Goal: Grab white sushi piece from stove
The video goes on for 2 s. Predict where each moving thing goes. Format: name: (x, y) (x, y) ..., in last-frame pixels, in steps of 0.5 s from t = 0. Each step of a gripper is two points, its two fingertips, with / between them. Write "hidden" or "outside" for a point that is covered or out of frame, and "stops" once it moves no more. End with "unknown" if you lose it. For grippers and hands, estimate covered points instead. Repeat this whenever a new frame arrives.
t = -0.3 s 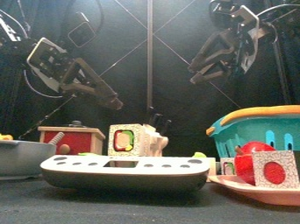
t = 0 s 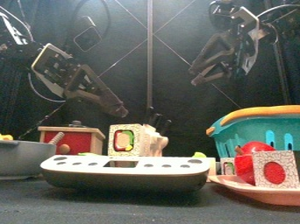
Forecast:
robot's left gripper: (120, 105)/(109, 96) (129, 120)/(119, 114) (128, 126)/(118, 121) (126, 129)/(118, 126) (127, 121)/(120, 117)
robot's right gripper: (195, 63)/(198, 80) (195, 65)/(198, 81) (196, 66)/(199, 82) (196, 68)/(200, 84) (197, 70)/(200, 85)

